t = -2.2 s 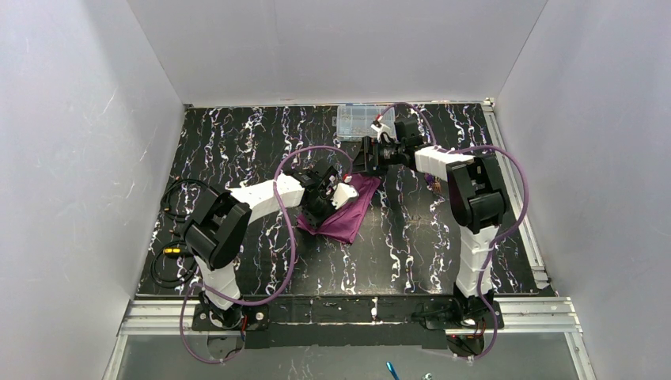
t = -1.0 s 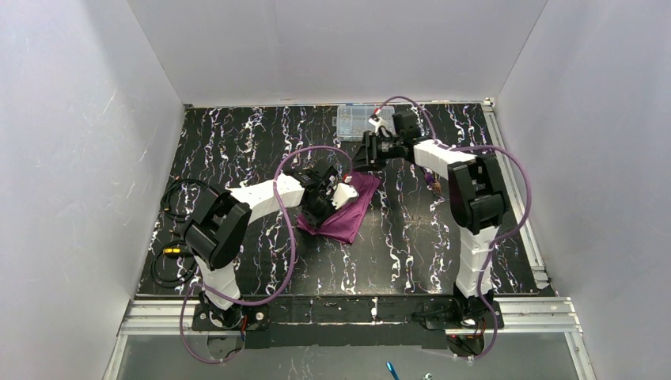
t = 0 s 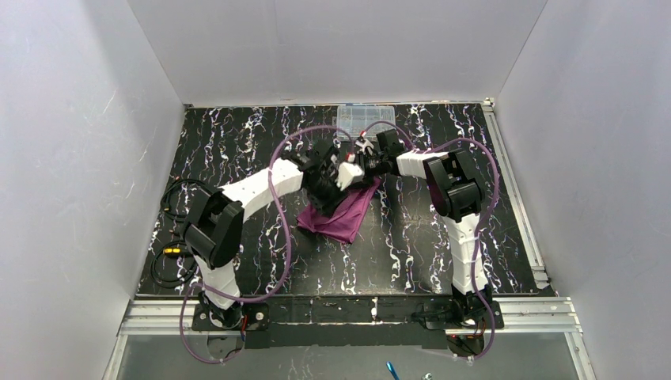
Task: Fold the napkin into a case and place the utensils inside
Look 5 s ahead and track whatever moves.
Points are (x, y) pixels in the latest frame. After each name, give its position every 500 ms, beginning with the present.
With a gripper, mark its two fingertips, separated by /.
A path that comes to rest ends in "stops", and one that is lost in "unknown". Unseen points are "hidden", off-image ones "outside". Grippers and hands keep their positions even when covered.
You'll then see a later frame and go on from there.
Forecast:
left gripper: (322, 213)/(330, 216) (310, 209)/(317, 212) (307, 217)/(313, 220) (306, 219)/(312, 223) (307, 217)/(314, 220) (309, 213)/(317, 216) (316, 228)/(324, 230) (315, 231)/(322, 233) (303, 224)/(308, 228) (298, 220)/(299, 227) (307, 225)/(303, 235)
right gripper: (351, 183)/(360, 188) (343, 184)/(355, 188) (342, 194)/(352, 197) (340, 228)/(350, 230) (334, 223)/(343, 226) (334, 194)/(345, 196) (344, 174)/(354, 176) (353, 176)/(363, 178) (358, 176)/(369, 178) (351, 166)/(362, 169) (347, 175)/(357, 178)

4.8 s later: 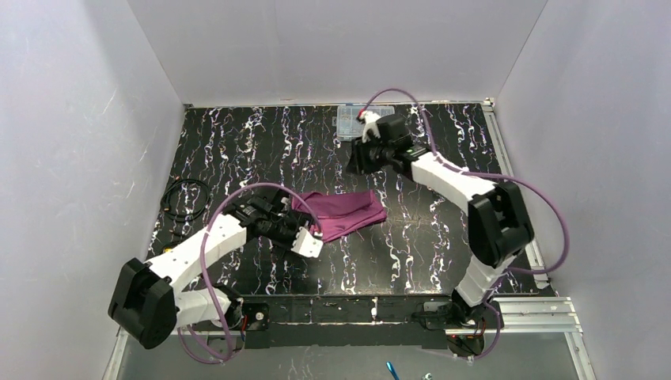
right gripper: (349, 171)/(360, 173) (342, 184)/(352, 187) (334, 198)/(344, 201) (329, 210)/(338, 213) (334, 215)/(343, 220) (334, 216)/(344, 221) (332, 215)/(342, 220) (324, 214)/(335, 220) (325, 216)/(335, 221) (325, 218)/(336, 224) (326, 221)/(336, 227)

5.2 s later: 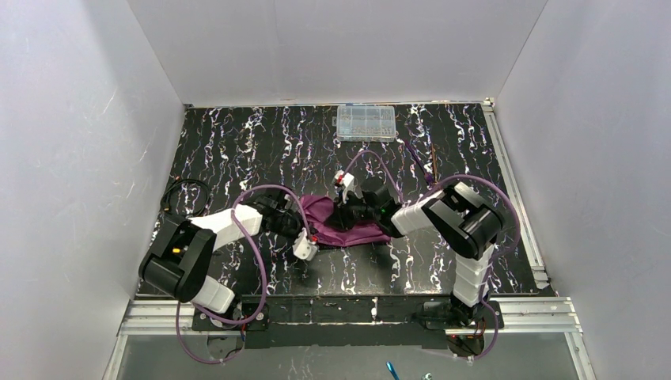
right gripper: (326, 223)/(337, 229) (335, 223)/(346, 230) (331, 239)/(341, 245) (327, 255)/(337, 260) (321, 254)/(328, 261) (321, 251)/(328, 258) (319, 246)/(326, 254) (318, 242)/(328, 251) stops

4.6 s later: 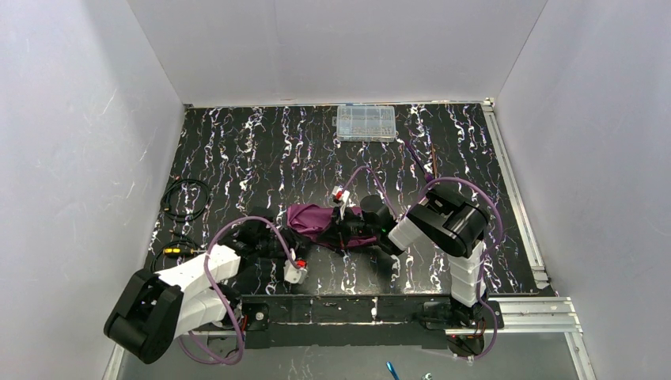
left gripper: (309, 239)/(303, 250) (308, 234)/(304, 245) (311, 228)/(307, 239) (312, 227)/(309, 236) (312, 224)/(309, 235) (313, 225)/(310, 236) (313, 226)/(310, 237) (313, 226)/(310, 237) (313, 226)/(310, 236) (313, 226)/(310, 236) (305, 223)/(303, 233)

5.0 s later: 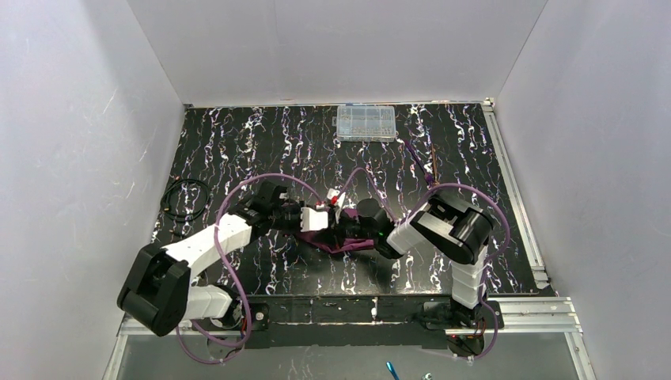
right gripper: (317, 238)/(329, 246) (315, 237)/(328, 244) (314, 237)/(327, 244) (313, 237)/(327, 243) (312, 236)/(327, 241) (310, 231)/(325, 235) (310, 225)/(323, 228) (311, 221)/(324, 223) (314, 218)/(325, 219) (317, 215)/(327, 216) (318, 212)/(328, 213)

